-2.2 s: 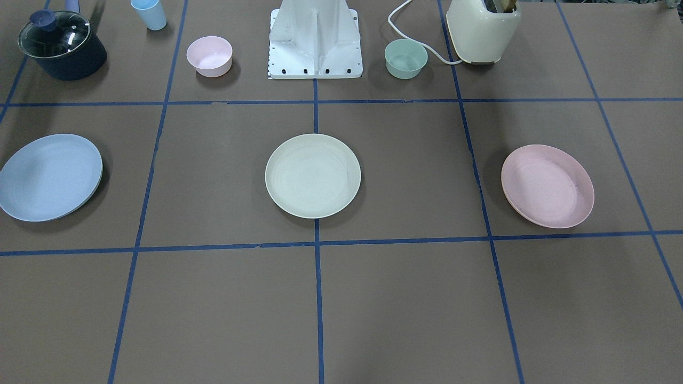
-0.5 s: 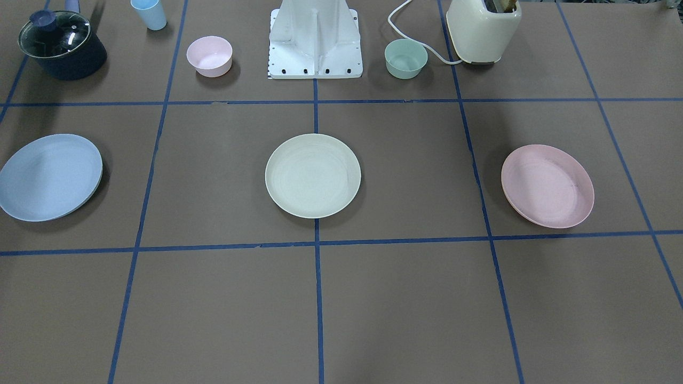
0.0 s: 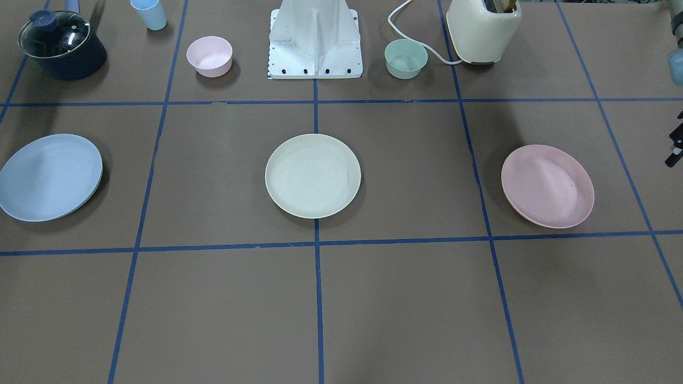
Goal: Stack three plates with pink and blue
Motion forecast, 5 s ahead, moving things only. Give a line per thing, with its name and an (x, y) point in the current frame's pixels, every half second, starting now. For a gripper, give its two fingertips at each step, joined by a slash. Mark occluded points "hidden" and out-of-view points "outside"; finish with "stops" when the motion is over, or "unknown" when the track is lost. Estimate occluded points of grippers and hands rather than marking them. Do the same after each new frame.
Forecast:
pink plate: (547, 186) (547, 186) (547, 186) (540, 180) (526, 169) (509, 157) (426, 152) (339, 151) (328, 159) (318, 167) (312, 173)
robot's left gripper: outside/(660, 168) (646, 184)/(612, 176) (603, 186)/(577, 180) (584, 185)/(581, 184) (574, 178)/(572, 178) (565, 169)/(564, 168) (491, 156)/(489, 155) (387, 157)/(385, 157) (365, 169)/(364, 169) (359, 168)/(357, 168) (362, 169)/(349, 167)

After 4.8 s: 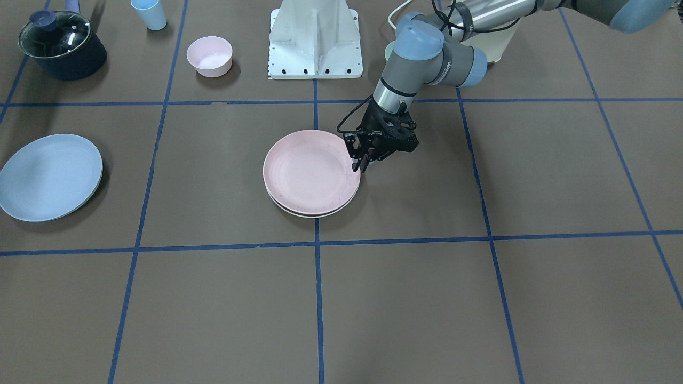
blue plate: (49, 177) (49, 177) (49, 177) (49, 177) (49, 177) (50, 177) (63, 173) (77, 170) (98, 169) (169, 167) (240, 165)
robot's left gripper: (358, 169)/(355, 169) (375, 163)/(346, 157) (449, 147)/(409, 132) (537, 154)/(492, 135) (544, 155)/(499, 136) stops
robot's right gripper: outside outside outside outside (1, 163)/outside (8, 170)/outside (8, 173)/(0, 174) (22, 170)/(20, 170) (64, 179)/(62, 179) (162, 184)/(160, 185) (221, 176)/(220, 177)

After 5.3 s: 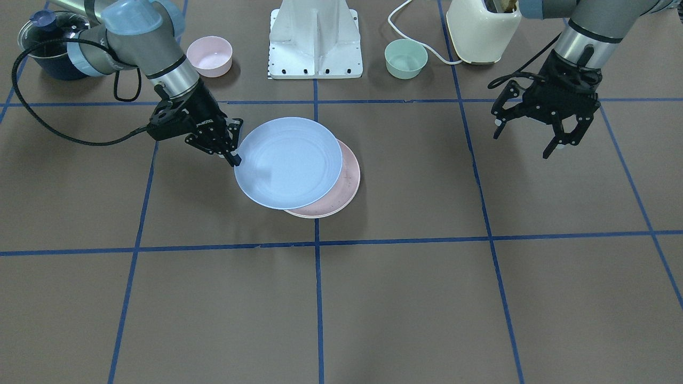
blue plate: (288, 163) (299, 163) (310, 164) (311, 168) stops
robot's left gripper: (542, 156)/(497, 138) (542, 156)/(497, 138) (543, 156)/(497, 138) (543, 156)/(498, 138) (543, 157)/(498, 139) (556, 158)/(510, 141) (605, 159)/(554, 144) (678, 156)/(623, 140) outside outside outside
robot's right gripper: (240, 162)/(238, 162) (255, 159)/(253, 159) (261, 162)/(259, 162) (262, 168)/(260, 168) (274, 169)/(248, 171) (224, 184)/(179, 184) (70, 192)/(12, 201) outside outside stops

